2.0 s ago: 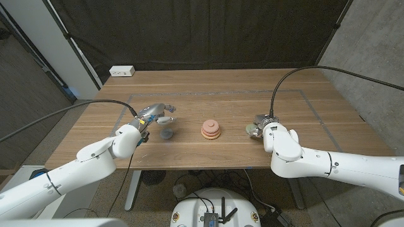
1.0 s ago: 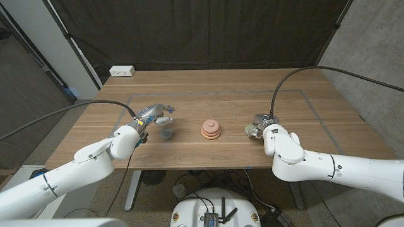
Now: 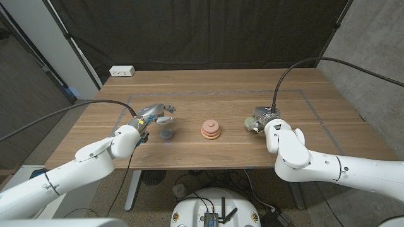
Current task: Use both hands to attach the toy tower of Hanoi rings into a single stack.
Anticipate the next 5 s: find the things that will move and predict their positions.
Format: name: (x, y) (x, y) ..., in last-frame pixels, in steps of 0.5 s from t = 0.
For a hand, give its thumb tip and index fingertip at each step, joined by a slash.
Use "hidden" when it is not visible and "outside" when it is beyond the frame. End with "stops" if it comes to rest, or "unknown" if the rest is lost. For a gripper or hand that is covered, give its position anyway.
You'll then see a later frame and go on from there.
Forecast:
green ring: (250, 122) (248, 119) (246, 116) (239, 115) (232, 113) (226, 113) (220, 114) (216, 114) (214, 115) stops
right hand: (249, 127)/(254, 117) (247, 124)/(251, 114) (245, 121)/(248, 110) (240, 119)/(241, 109) (234, 118)/(234, 107) (229, 117)/(227, 106) (224, 118)/(221, 107) (220, 118)/(217, 107) (217, 119)/(214, 108) stops

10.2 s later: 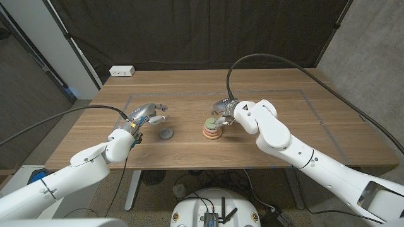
left hand: (167, 117)/(166, 108) (169, 115)/(167, 106) (170, 114)/(168, 105) (172, 113)/(170, 105) (174, 113)/(171, 104) (176, 113)/(173, 105) (178, 115)/(176, 106) (177, 117)/(177, 107) (174, 117)/(175, 107) (171, 118)/(173, 108) (167, 120)/(171, 110)
right hand: (217, 125)/(212, 113) (221, 121)/(217, 108) (229, 119)/(226, 105) (238, 119)/(236, 103) (246, 119)/(245, 103) (252, 120)/(252, 104) (254, 122)/(256, 105) stops

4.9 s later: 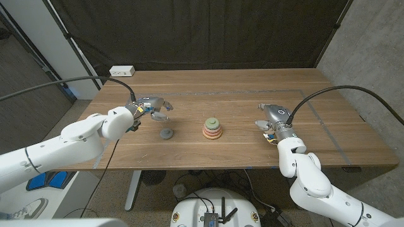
left hand: (168, 119)/(171, 108) (165, 124)/(170, 113) (163, 129)/(169, 117) (162, 132)/(167, 119) (162, 136)/(166, 122) (162, 138)/(167, 124) (163, 139)/(169, 125) (165, 140)/(170, 127) stops

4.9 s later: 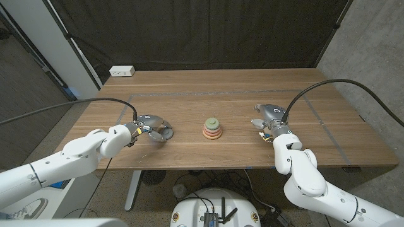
gray ring: (167, 134) (166, 134) (166, 134) (165, 133) (165, 128) (165, 124) (165, 120) (167, 116) (170, 114) (176, 113) (183, 112)
left hand: (165, 141)/(170, 129) (165, 141)/(170, 129) (165, 141)/(169, 129) (163, 140)/(168, 127) (163, 135)/(167, 122) (162, 130)/(168, 118) (161, 124)/(168, 114) (162, 120)/(170, 111) (164, 118)/(173, 109) (170, 116)/(179, 107) (178, 115)/(187, 107)

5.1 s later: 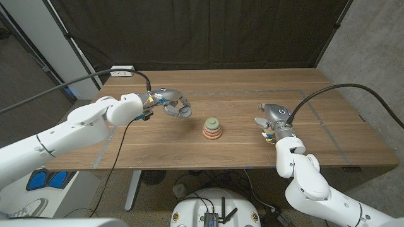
gray ring: (185, 112) (192, 113) (199, 113) (205, 115) (209, 116) (211, 117) (212, 118) stops
left hand: (179, 115)/(188, 107) (186, 115)/(195, 107) (193, 115)/(203, 108) (199, 116)/(209, 109) (202, 117)/(213, 110) (204, 118)/(215, 112) (206, 119)/(217, 113) stops

